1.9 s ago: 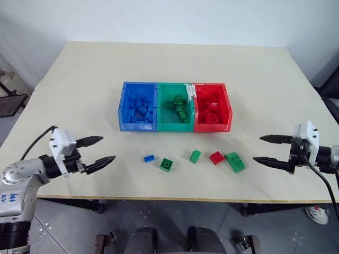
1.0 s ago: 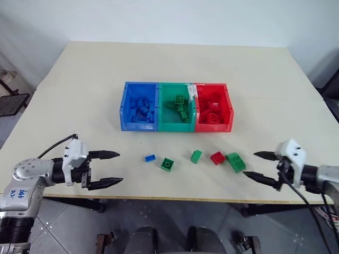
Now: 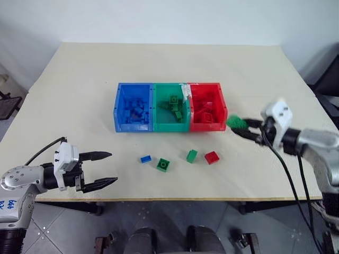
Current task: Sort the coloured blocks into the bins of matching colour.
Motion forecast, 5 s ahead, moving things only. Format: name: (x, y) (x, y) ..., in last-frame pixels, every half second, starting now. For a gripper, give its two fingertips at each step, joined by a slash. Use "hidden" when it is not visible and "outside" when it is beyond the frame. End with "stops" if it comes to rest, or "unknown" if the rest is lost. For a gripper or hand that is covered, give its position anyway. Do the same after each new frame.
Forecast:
large green block: (237, 123) (184, 109) (167, 114) (165, 115) (165, 115) (165, 115) (164, 115) (164, 115) (164, 115) (166, 115) (167, 115)
red block: (212, 158) (211, 158) (213, 158) (213, 158) (213, 158) (213, 156) (212, 113) (204, 102) stops
left gripper: (112, 154)/(118, 178) (113, 149)/(120, 172) (115, 146)/(122, 168) (115, 144)/(122, 167) (113, 143)/(120, 166) (112, 144)/(120, 167) (111, 144)/(119, 167) (111, 144)/(119, 167) (112, 144)/(120, 166) (110, 144)/(118, 167) (108, 145)/(115, 168)
right gripper: (239, 120)/(231, 129) (189, 94)/(180, 104) (205, 107)/(197, 126) (225, 125)/(218, 147) (243, 143)/(236, 165) (214, 149)/(211, 163) (213, 107)/(206, 120) (215, 101)/(207, 119) (221, 121)/(214, 142) (211, 133)/(207, 155) (198, 142)/(197, 165)

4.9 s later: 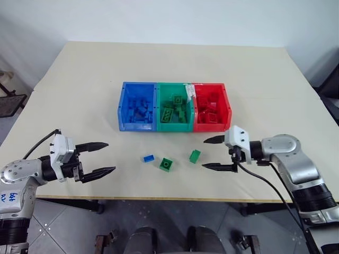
large green block: (167, 115) (166, 115) (163, 115) (161, 115) (160, 115) (159, 115) (163, 115) (167, 114) (168, 114) (169, 115) (171, 115)
small green block: (195, 156) (194, 155) (182, 112) (173, 105) (170, 118) (171, 120) (174, 120) (178, 120) (179, 120) (180, 120) (182, 120)
left gripper: (109, 144)/(116, 167) (107, 146)/(115, 169) (107, 145)/(116, 168) (107, 146)/(117, 168) (107, 147)/(116, 169) (104, 147)/(112, 169) (107, 147)/(114, 170) (143, 148)/(154, 171) (171, 156)/(184, 176) (171, 159)/(186, 177) (168, 157)/(179, 170)
right gripper: (203, 142)/(201, 165) (189, 148)/(189, 162) (176, 106)/(174, 118) (172, 83)/(166, 102) (200, 112)/(196, 135) (239, 138)/(237, 161) (241, 142)/(239, 166) (238, 141)/(237, 166) (253, 137)/(252, 163) (260, 134)/(259, 160) (260, 134)/(259, 160)

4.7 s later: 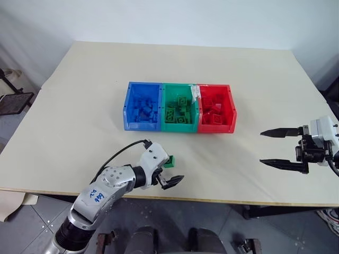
left gripper: (168, 158)/(184, 176) (168, 157)/(175, 166) (172, 136)/(182, 147) (175, 111)/(189, 123) (177, 91)/(195, 104) (181, 91)/(197, 105) (179, 98)/(192, 113) (185, 96)/(199, 112) (185, 94)/(198, 110) (183, 90)/(199, 105) (182, 112)/(196, 127)
right gripper: (260, 134)/(259, 160) (260, 134)/(258, 160) (263, 126)/(258, 150) (267, 115)/(258, 138) (270, 105)/(258, 127) (267, 103)/(256, 125) (266, 107)/(255, 129) (265, 105)/(254, 126) (262, 106)/(251, 128) stops

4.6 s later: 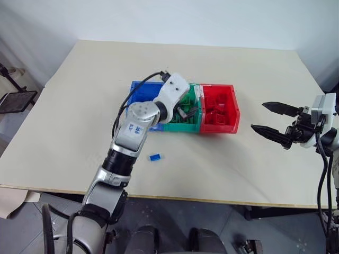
square green block: hidden hidden (186, 147) (183, 146) (188, 122) hidden (174, 102) (177, 108) (182, 117) (171, 129) (179, 158)
left gripper: (182, 93)/(198, 108) (181, 117)/(195, 131) (181, 141)/(193, 154) (180, 142)/(190, 153) (188, 118)/(203, 138) (178, 113)/(196, 130) (172, 104)/(192, 119) (174, 107)/(193, 123) (180, 113)/(197, 129) (169, 111)/(187, 127) (173, 95)/(193, 109)
right gripper: (262, 104)/(251, 125) (261, 105)/(250, 126) (261, 106)/(250, 126) (261, 109)/(250, 130) (263, 111)/(251, 132) (265, 110)/(252, 131) (264, 106)/(251, 127) (262, 104)/(250, 125) (260, 104)/(249, 125) (259, 104)/(248, 125) (255, 103)/(245, 124)

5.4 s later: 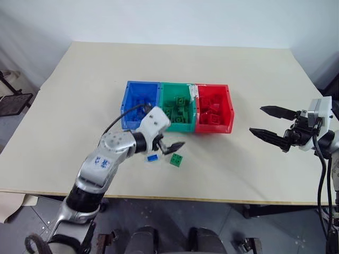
square green block: (176, 160) (178, 160) (176, 160) (180, 159) (184, 158) (184, 158) (181, 156) (183, 90) (180, 111) stops
left gripper: (165, 123)/(185, 143) (173, 146)/(180, 169) (172, 151)/(177, 173) (176, 153)/(179, 165) (180, 153)/(183, 165) (189, 147)/(193, 169) (185, 150)/(189, 162) (181, 85)/(193, 93) (171, 99)/(184, 113) (163, 125)/(175, 147) (117, 157)/(128, 178)
right gripper: (260, 108)/(249, 129) (260, 117)/(251, 140) (257, 139)/(251, 163) (260, 132)/(252, 156) (260, 131)/(252, 155) (261, 131)/(252, 154) (261, 131)/(252, 153) (272, 107)/(260, 130) (269, 106)/(256, 128) (260, 106)/(250, 128) (250, 110)/(246, 133)

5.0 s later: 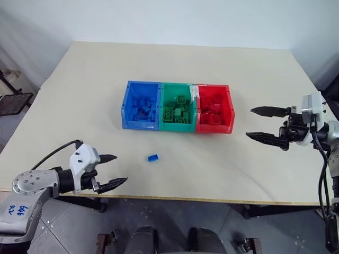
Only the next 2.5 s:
small blue block: (153, 158) (152, 158) (153, 158) (146, 134) (139, 104) (143, 108)
left gripper: (117, 157)/(128, 178) (146, 144)/(156, 165) (155, 151)/(159, 161) (147, 131)/(152, 136) (137, 98)/(146, 108) (138, 97)/(151, 115)

